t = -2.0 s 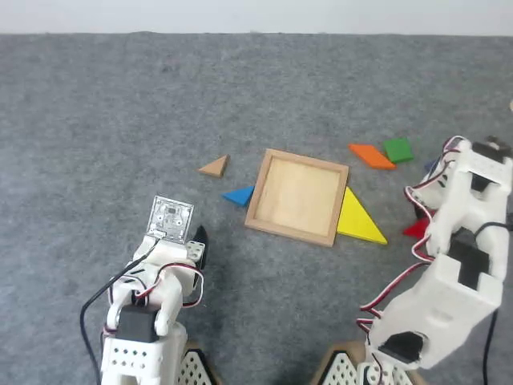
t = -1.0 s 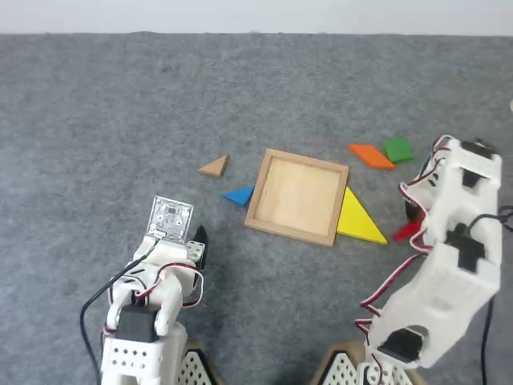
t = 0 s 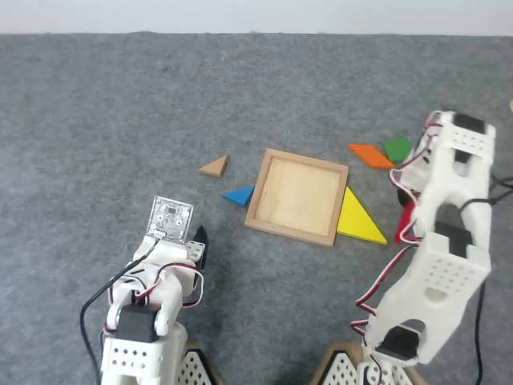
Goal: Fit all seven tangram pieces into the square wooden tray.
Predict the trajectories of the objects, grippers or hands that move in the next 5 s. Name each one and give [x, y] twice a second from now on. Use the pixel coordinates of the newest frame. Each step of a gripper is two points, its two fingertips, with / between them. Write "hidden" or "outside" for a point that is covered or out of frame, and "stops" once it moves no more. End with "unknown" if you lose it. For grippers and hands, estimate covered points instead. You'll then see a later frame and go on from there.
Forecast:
large red triangle: [411, 213] [333, 191] [286, 195] [283, 192] [286, 192] [283, 189] [277, 191] stops
right gripper: [406, 205]/[417, 209] [327, 180]/[339, 180] [280, 187]/[292, 187] [278, 183]/[293, 186] [281, 178]/[301, 185] [278, 178]/[301, 184] [264, 182]/[285, 184] [350, 181]/[370, 181] [359, 199]/[378, 195] [348, 221]/[367, 213] [348, 224]/[366, 213]

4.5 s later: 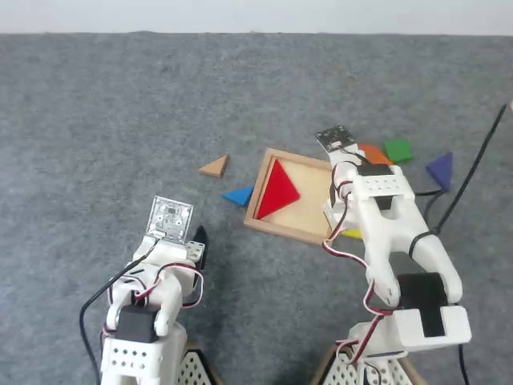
large yellow triangle: [357, 221] [357, 220] [357, 219] [359, 214] [364, 207] [369, 204] [369, 206] [370, 207] [373, 219] [383, 232] [384, 211]
right gripper: [348, 221]/[367, 213] [348, 224]/[366, 213] [348, 226]/[366, 213] [350, 225]/[367, 213] [357, 220]/[375, 210] [373, 213]/[392, 206] [357, 206]/[374, 194] [354, 212]/[371, 200] [358, 216]/[373, 207] [372, 216]/[384, 210] [376, 192]/[386, 190]

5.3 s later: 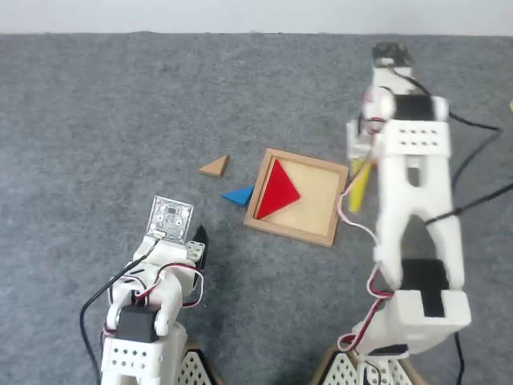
large yellow triangle: [363, 177] [344, 168] [325, 159] [307, 163] [300, 158] [299, 170] [300, 200] [300, 224] [297, 222] [293, 224] [289, 248]
right gripper: [358, 162]/[370, 162] [340, 153]/[351, 154] [321, 145]/[332, 145] [303, 148]/[314, 150] [296, 147]/[307, 150] [300, 164]/[311, 166] [306, 198]/[317, 198] [310, 225]/[321, 223] [302, 223]/[316, 217] [297, 218]/[313, 210] [309, 213]/[326, 206]

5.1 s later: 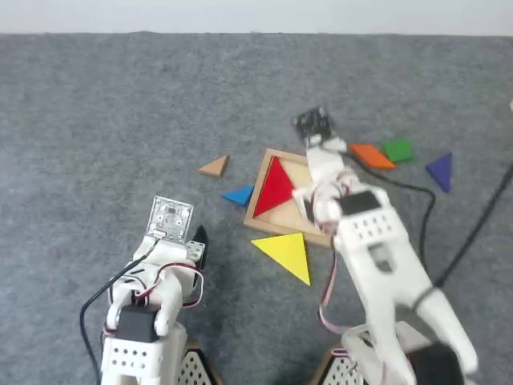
large yellow triangle: [288, 253] [288, 253] [288, 253] [287, 248] [288, 235] [291, 223] [289, 219] [289, 219] [294, 214] [297, 210] [297, 208]
square wooden tray: [297, 197] [297, 197] [297, 197] [297, 197] [297, 192] [297, 187] stops
right gripper: [311, 213]/[329, 205] [292, 274]/[307, 259] [295, 286]/[307, 267] [297, 273]/[311, 256] [297, 258]/[312, 243] [298, 245]/[316, 233] [299, 237]/[317, 225] [298, 236]/[316, 225] [300, 219]/[317, 209] [304, 210]/[322, 201] [306, 206]/[324, 199]

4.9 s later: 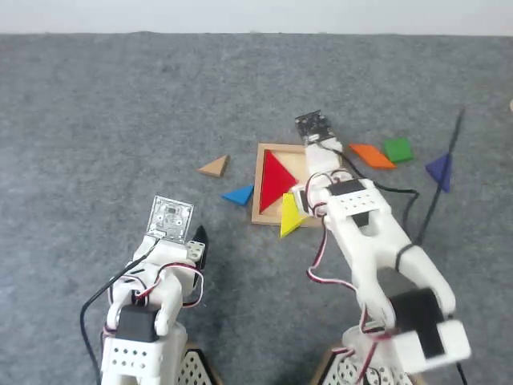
right gripper: [308, 205]/[326, 198] [299, 211]/[317, 202] [291, 217]/[307, 206] [282, 223]/[297, 209] [290, 231]/[306, 218] [288, 235]/[303, 221] [281, 225]/[296, 211] [297, 207]/[313, 197] [311, 195]/[330, 188] [301, 204]/[319, 196] [311, 209]/[330, 202]

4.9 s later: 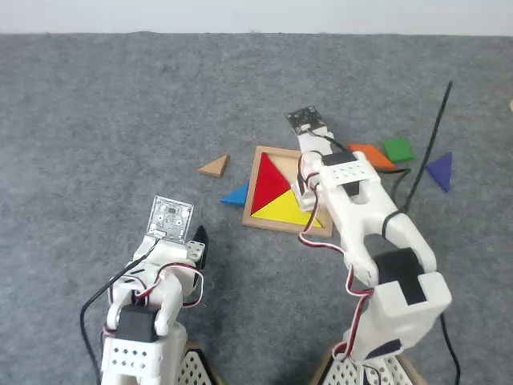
large red triangle: [269, 184] [285, 193] [295, 198] [297, 200] [299, 202] stops
large yellow triangle: [288, 210] [302, 220] [312, 226] [315, 228] [319, 229] stops
square wooden tray: [292, 191] [308, 200] [318, 206] [321, 207] stops
orange parallelogram: [372, 156] [372, 156] [372, 156] hidden hidden hidden [387, 167] [418, 171] [484, 205] [460, 222] hidden
right gripper: [307, 207]/[325, 200] [329, 218]/[346, 209] [343, 217]/[361, 206] [345, 197]/[364, 187] [348, 178]/[368, 168] [357, 165]/[376, 157] [375, 163]/[389, 158] [413, 162]/[425, 164] [479, 195]/[489, 201] [454, 210]/[465, 216] [439, 210]/[450, 215]

